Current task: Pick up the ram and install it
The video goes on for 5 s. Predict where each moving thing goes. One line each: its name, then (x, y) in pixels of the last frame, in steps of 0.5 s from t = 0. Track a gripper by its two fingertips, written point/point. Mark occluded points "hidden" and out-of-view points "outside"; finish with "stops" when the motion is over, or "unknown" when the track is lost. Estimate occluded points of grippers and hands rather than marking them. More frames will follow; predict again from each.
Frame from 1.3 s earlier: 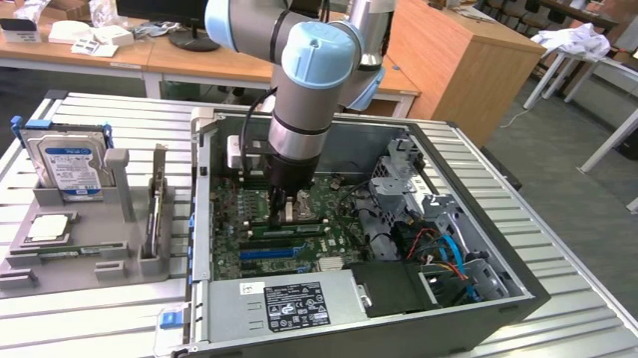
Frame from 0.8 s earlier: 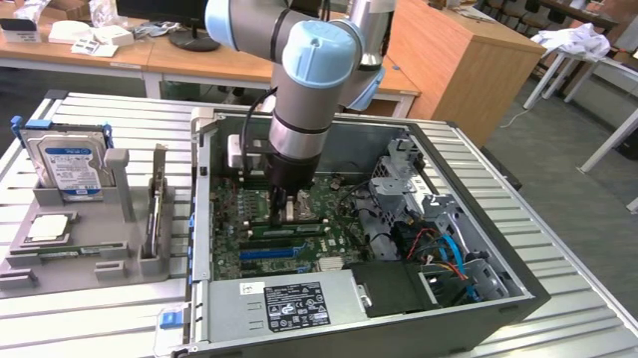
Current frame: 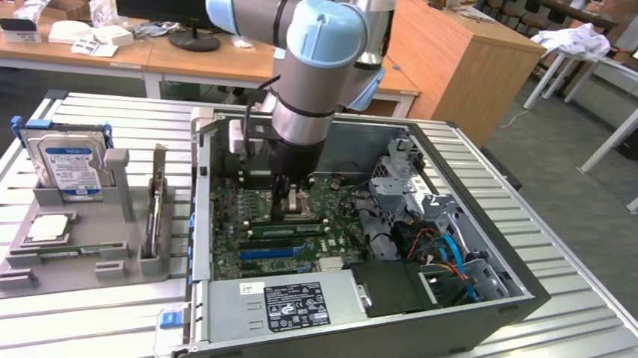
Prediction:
gripper: (276, 219)/(276, 219) (277, 212)/(277, 212) (279, 204)/(279, 204) (280, 196)/(280, 196) (282, 189)/(282, 189) (283, 184)/(283, 184) (284, 182)/(284, 182) (285, 182)/(285, 182) (297, 182)/(297, 182) (307, 182)/(307, 182) (308, 182)/(309, 182)

